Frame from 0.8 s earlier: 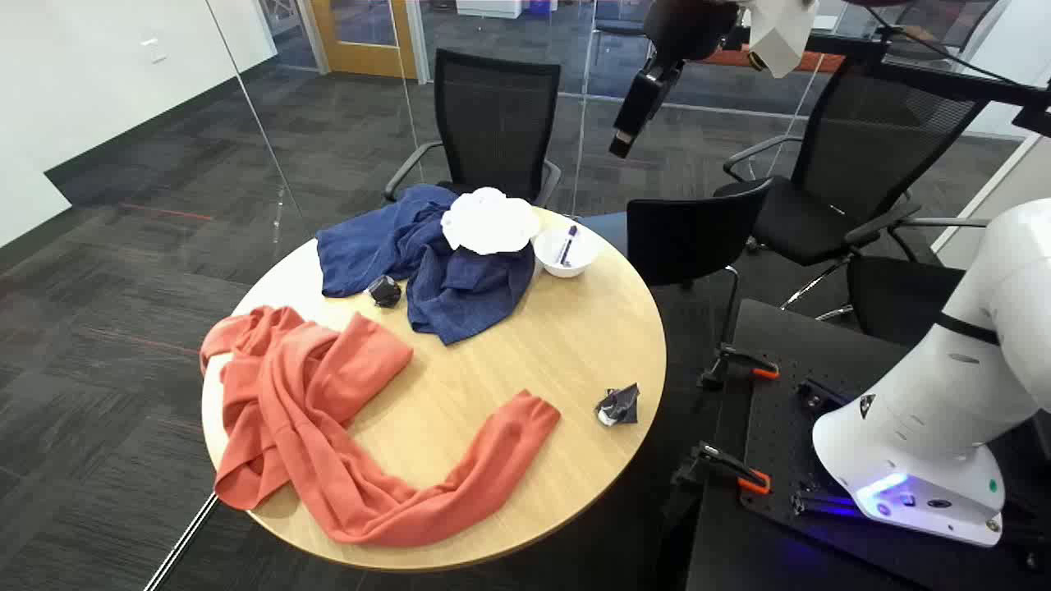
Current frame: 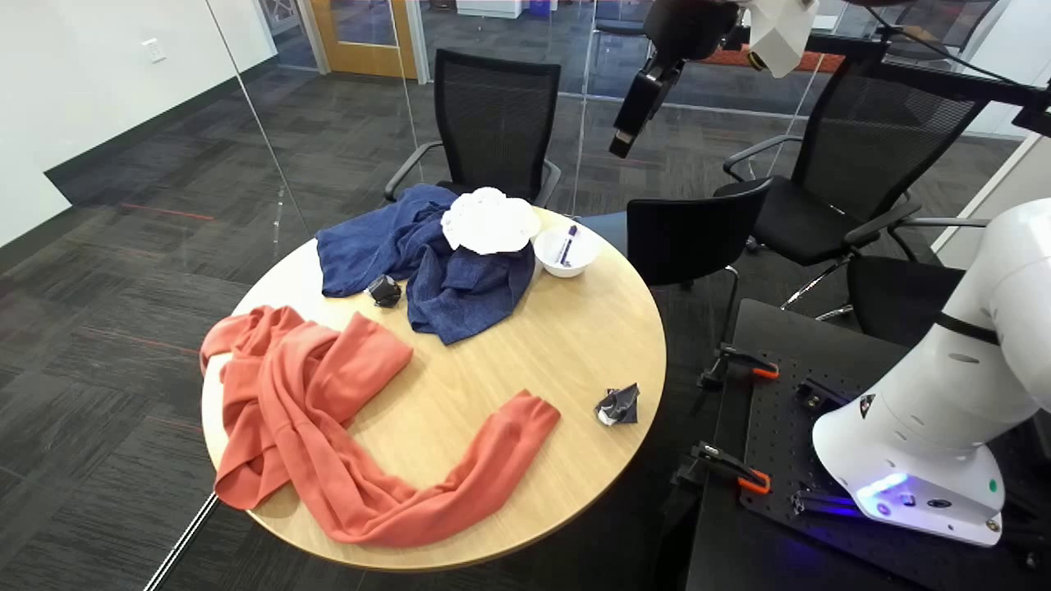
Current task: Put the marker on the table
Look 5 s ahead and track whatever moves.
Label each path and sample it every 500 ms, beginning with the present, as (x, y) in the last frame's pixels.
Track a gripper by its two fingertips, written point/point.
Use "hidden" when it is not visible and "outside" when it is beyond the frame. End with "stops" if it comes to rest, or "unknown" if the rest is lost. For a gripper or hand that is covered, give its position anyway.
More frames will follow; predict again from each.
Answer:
gripper: (640, 114)/(616, 150) (641, 106)/(613, 138) (633, 91)/(590, 108) (605, 136)/(557, 147) (594, 162)/(547, 170) (595, 163)/(548, 166) (590, 194)/(547, 188) (586, 216)/(546, 209) (583, 229)/(545, 223) (588, 235)/(552, 229) (587, 244)/(559, 240)

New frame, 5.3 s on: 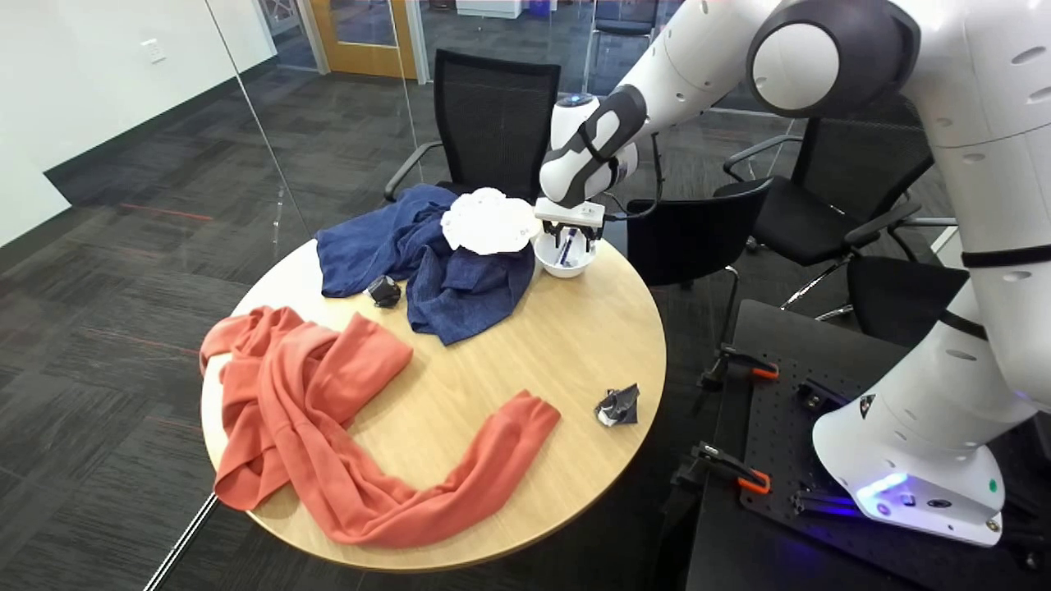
purple and white marker: (568, 245) (565, 246) (562, 233) (553, 243) (542, 257) (532, 279) (533, 303) (533, 316) (526, 325) stops
gripper: (587, 247)/(560, 244) (574, 248)/(563, 246) (568, 235)/(561, 234) (564, 208)/(556, 206) (550, 236)/(541, 235) (538, 273)/(529, 273) (540, 300)/(531, 300) (540, 310)/(531, 311) (538, 306)/(514, 306) (531, 281)/(487, 279) (528, 268)/(482, 265)

